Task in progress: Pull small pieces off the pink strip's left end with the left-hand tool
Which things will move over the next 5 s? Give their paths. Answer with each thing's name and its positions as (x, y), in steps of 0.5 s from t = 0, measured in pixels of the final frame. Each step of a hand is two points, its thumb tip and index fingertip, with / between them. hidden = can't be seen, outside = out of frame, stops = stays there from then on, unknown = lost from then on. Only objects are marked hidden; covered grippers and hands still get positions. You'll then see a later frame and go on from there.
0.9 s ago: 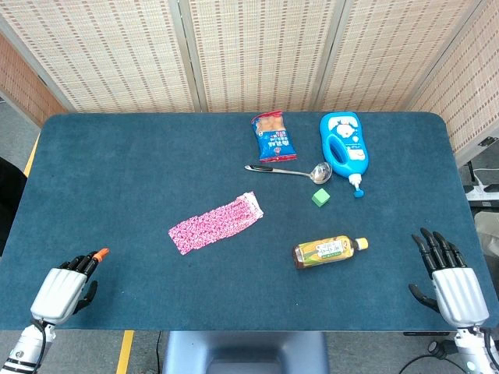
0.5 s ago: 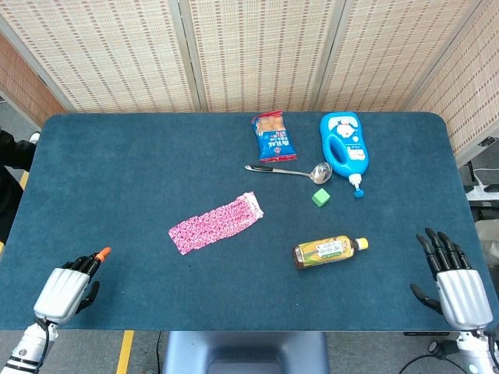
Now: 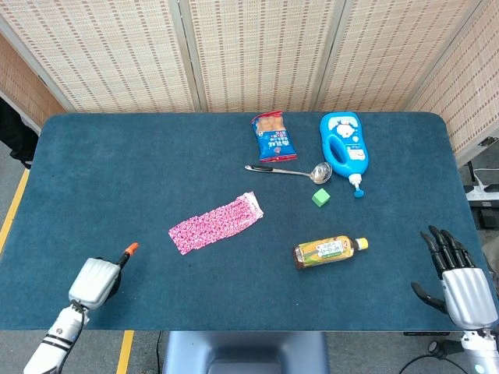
pink patterned playing card: (181, 239) (181, 239) (181, 239) (177, 238) (157, 237) (135, 241) (131, 244) stops
pink patterned playing card: (182, 239) (182, 239) (182, 239) (182, 239) (182, 239) (182, 239) (182, 239) (179, 237) (169, 237) (160, 236) (160, 226)
pink patterned playing card: (187, 237) (187, 237) (187, 237) (187, 237) (187, 237) (187, 237) (188, 236) (190, 232) (188, 230) (185, 229) (187, 225)
left robot hand: (119, 274)/(137, 245) (150, 266)/(166, 239) (169, 266)/(183, 240) (169, 269)/(182, 242) (149, 268)/(161, 243) (132, 271)/(144, 245) (151, 266)/(165, 237) (172, 266)/(185, 241) (171, 265)/(183, 240) (162, 261)/(174, 236) (164, 253)/(174, 228)
right robot hand: (412, 283)/(422, 232) (411, 285)/(418, 233) (410, 285)/(416, 234) (410, 285)/(416, 234) (409, 286)/(414, 235) (408, 287)/(413, 235) stops

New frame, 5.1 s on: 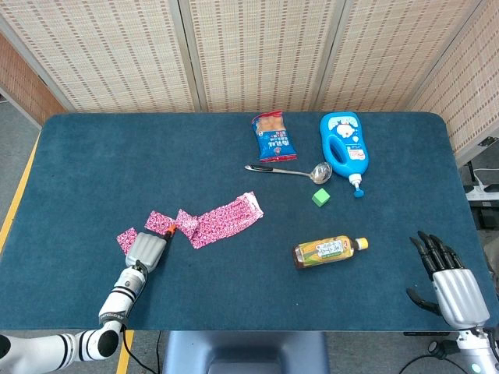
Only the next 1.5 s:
pink patterned playing card: (160, 224) (159, 222) (160, 221) (168, 213)
left robot hand: (165, 251)/(175, 226) (162, 247)/(172, 223) (157, 241)/(165, 217) (166, 235)/(174, 211)

